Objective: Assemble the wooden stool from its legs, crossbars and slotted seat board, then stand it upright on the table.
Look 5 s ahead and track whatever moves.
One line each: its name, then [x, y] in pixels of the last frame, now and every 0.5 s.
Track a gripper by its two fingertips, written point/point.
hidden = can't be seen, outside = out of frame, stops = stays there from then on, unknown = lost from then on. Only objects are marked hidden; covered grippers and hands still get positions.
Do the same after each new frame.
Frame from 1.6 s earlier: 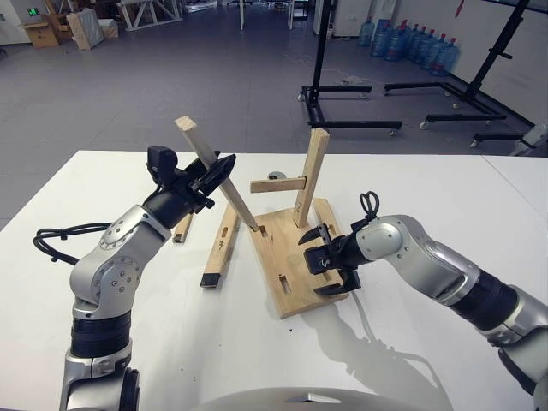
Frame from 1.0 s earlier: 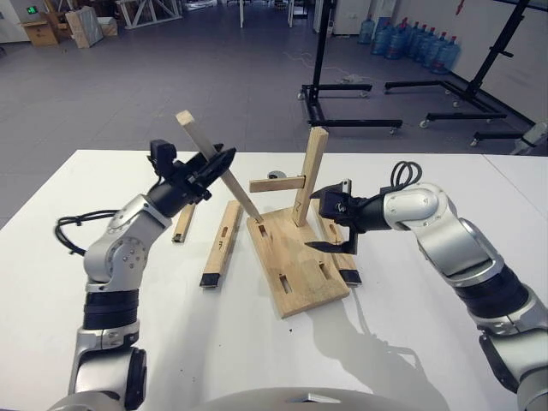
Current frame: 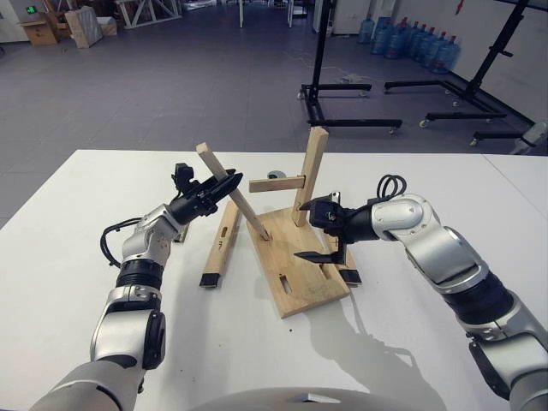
wooden stool leg: [235, 193] [238, 192] [238, 191] [240, 191] [246, 189] [250, 188] [252, 189] [253, 190] [256, 192] [262, 195] [265, 198]
wooden stool leg marked 2: [310, 178] [310, 178] [310, 178] [310, 178] [312, 177] [315, 177] [317, 178] [317, 179] [319, 181] [326, 185] [328, 186]
short wooden crossbar: [278, 184] [278, 184] [278, 184] [278, 184] [280, 183] [283, 183] [284, 184] [285, 186] [287, 190] [294, 194] [295, 197]
slotted wooden seat board: [296, 260] [296, 260] [296, 260] [296, 260] [298, 259] [300, 259] [301, 260] [301, 260] [304, 262] [309, 266] [310, 269]
left gripper: [235, 170]/[242, 174] [240, 168]/[248, 175] [241, 167]/[249, 175] [244, 167]/[253, 175] [251, 166]/[260, 174] [255, 166]/[264, 174] [258, 168]/[267, 176] [260, 170]/[268, 178] [262, 173]/[271, 181] [271, 177]/[279, 187] [274, 190]/[283, 201]
right gripper: [294, 254]/[298, 209] [292, 254]/[297, 209] [290, 256]/[295, 210] [288, 257]/[292, 211] [282, 254]/[288, 208] [280, 214]/[292, 165] [281, 152]/[303, 97] [278, 140]/[300, 89] [271, 160]/[289, 114] [275, 152]/[295, 103] [282, 179]/[293, 135]

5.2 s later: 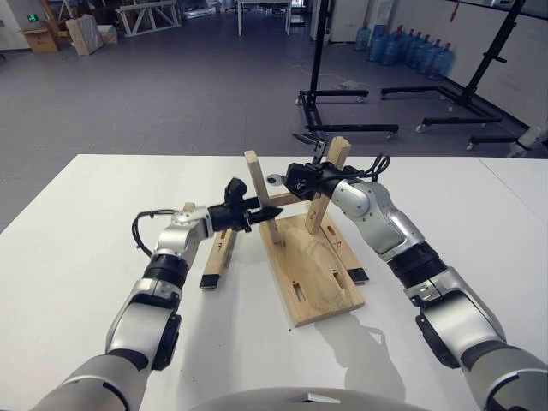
short wooden crossbar: [184, 221] hidden [184, 221] [182, 221] [182, 221] [179, 220] [204, 92] [245, 91] [272, 111] [271, 112] [277, 105]
left gripper: [271, 199]/[283, 209] [205, 192]/[234, 205] [153, 219]/[193, 219] [152, 228]/[188, 228] [164, 223]/[192, 224] [172, 222]/[182, 223] [191, 93]/[210, 100] [237, 87]/[255, 96] [268, 103]/[283, 113] [264, 106]/[280, 116] [266, 107]/[281, 118]
right gripper: [280, 178]/[292, 134] [265, 168]/[292, 126] [314, 71]/[385, 40] [370, 95]/[436, 85] [360, 97]/[420, 87] [355, 101]/[414, 90] [352, 45]/[363, 72] [305, 34]/[309, 77] [271, 39]/[275, 82] [271, 49]/[275, 81] [271, 64]/[277, 80]

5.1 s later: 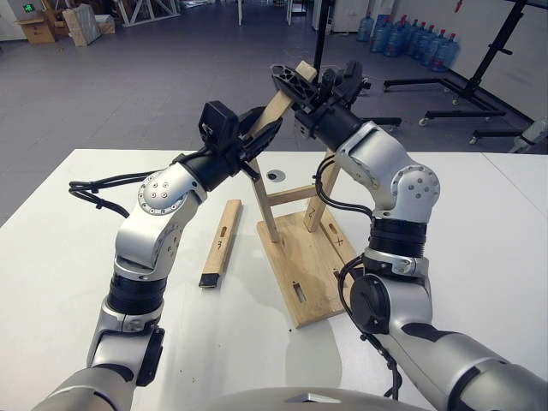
short wooden crossbar: [279, 103] [278, 114] [371, 131] [399, 167] [354, 204] [356, 205] [352, 205] [352, 205] [350, 207] [348, 208] [344, 207]
left gripper: [266, 107]/[282, 118] [261, 103]/[284, 119] [175, 145]/[203, 144] [129, 179]/[157, 164] [141, 185]/[169, 171] [145, 183]/[172, 170] [146, 183]/[173, 170] [148, 183]/[176, 170] [151, 183]/[178, 170] [152, 182]/[180, 170] [154, 181]/[182, 170]
right gripper: [271, 67]/[277, 80] [271, 83]/[279, 93] [365, 104]/[376, 106] [394, 142]/[405, 142] [349, 182]/[358, 183] [351, 183]/[360, 184] [348, 184]/[357, 184] [345, 184]/[355, 184] [341, 186]/[353, 186] [337, 187]/[353, 185] [351, 156]/[372, 152]

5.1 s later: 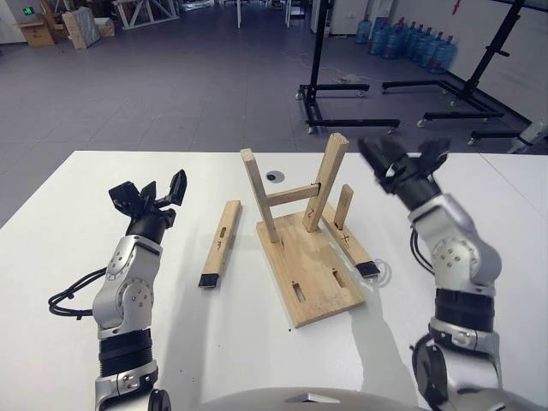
wooden stool leg marked 4: [347, 237] [349, 238] [350, 236] [350, 235] [351, 233] [353, 231] [354, 229] stops
short wooden crossbar: [343, 207] [346, 207] [347, 207] [349, 206] [350, 205] [352, 203] [354, 202] stops
left gripper: [155, 181]/[182, 170] [156, 181]/[183, 170] [157, 182]/[185, 171] [159, 184]/[187, 173] [160, 186]/[188, 175] [162, 186]/[190, 175] [164, 186]/[192, 175] [165, 186]/[193, 176] [165, 186]/[193, 176] [166, 187]/[194, 177] [168, 194]/[200, 186]
right gripper: [360, 141]/[382, 138] [377, 121]/[411, 120] [370, 163]/[400, 154] [364, 205]/[388, 189] [357, 247]/[377, 223] [362, 199]/[389, 181] [367, 150]/[401, 139] [372, 101]/[414, 97] [368, 106]/[408, 102] [365, 124]/[402, 117] [362, 158]/[394, 146]

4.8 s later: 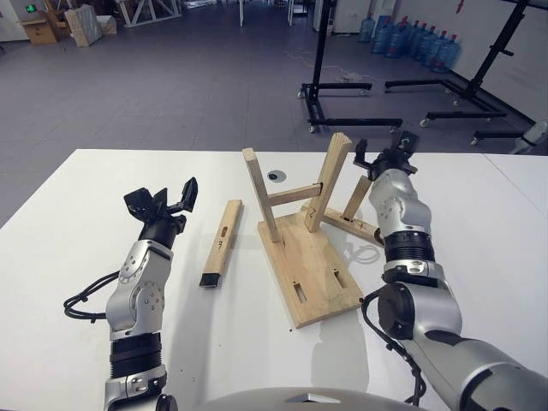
wooden stool leg marked 4: [356, 228] [356, 228] [356, 228] [355, 229] [373, 216] [396, 148] [341, 131] [274, 169] [272, 167] [269, 166] [267, 173]
short wooden crossbar: [357, 199] [356, 200] [354, 202] [353, 204] [378, 186] [441, 109] [411, 88] [333, 131] [330, 132] [326, 133] [316, 143]
left gripper: [166, 187]/[194, 177] [171, 205]/[207, 199] [175, 222]/[220, 220] [177, 228]/[224, 227] [178, 218]/[218, 218] [197, 186]/[217, 188] [238, 154]/[242, 150] [272, 139]/[273, 124] [269, 140]/[275, 126] [266, 140]/[278, 128] [265, 140]/[276, 134]
right gripper: [363, 140]/[398, 130] [361, 185]/[388, 169] [359, 231]/[378, 209] [360, 247]/[372, 227] [382, 229]/[394, 218] [412, 179]/[429, 170] [372, 177]/[384, 166] [314, 215]/[321, 202] [310, 214]/[318, 202] [306, 213]/[314, 201] [299, 232]/[307, 210]

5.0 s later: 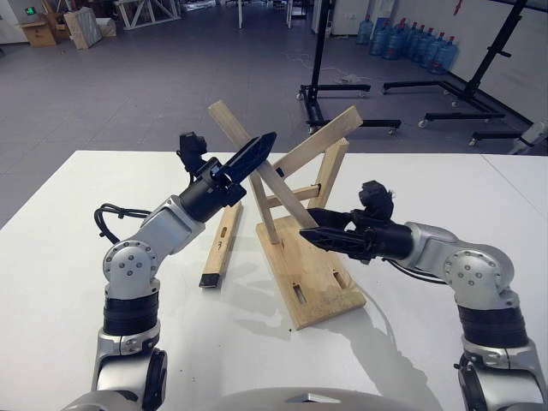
wooden stool leg: [260, 198] [260, 198] [258, 196] [254, 193] [254, 193] [254, 193] [253, 191] [255, 188] [253, 188] [238, 193] [243, 184]
wooden stool leg marked 2: [325, 184] [325, 184] [324, 188] [324, 193] [325, 193] [325, 193] [322, 191] [323, 188] [320, 186] [306, 188] [309, 185]
short wooden crossbar: [292, 196] [292, 196] [289, 197] [288, 198] [288, 198] [288, 198] [286, 196] [287, 193] [285, 191] [271, 196] [275, 190]
slotted wooden seat board: [308, 270] [308, 270] [300, 270] [289, 271] [289, 271] [289, 271] [289, 269] [289, 265] [287, 262] [278, 267] [273, 260]
wooden stool leg marked 4: [267, 173] [253, 186] [244, 189] [240, 205] [253, 234] [257, 238] [263, 243] [265, 248] [261, 256] [241, 266] [230, 249]
short wooden crossbar: [316, 143] [301, 170] [293, 177] [290, 198] [303, 233] [305, 239] [310, 247] [312, 254] [309, 260] [293, 265] [281, 255]
left gripper: [265, 140]/[276, 134] [261, 152]/[274, 160] [254, 157]/[266, 168] [253, 174]/[263, 187] [271, 203]/[276, 217] [275, 209]/[281, 225] [283, 218]/[288, 238] [285, 230]/[290, 253] [280, 248]/[287, 274] [249, 270]/[263, 304] [214, 233]/[233, 272]
right gripper: [299, 232]/[307, 210] [381, 280]/[386, 245] [341, 289]/[344, 253] [330, 293]/[336, 258] [334, 283]/[344, 251] [330, 282]/[341, 250] [329, 283]/[339, 251] [328, 286]/[338, 253] [325, 288]/[335, 255] [318, 289]/[329, 256] [317, 289]/[328, 258]

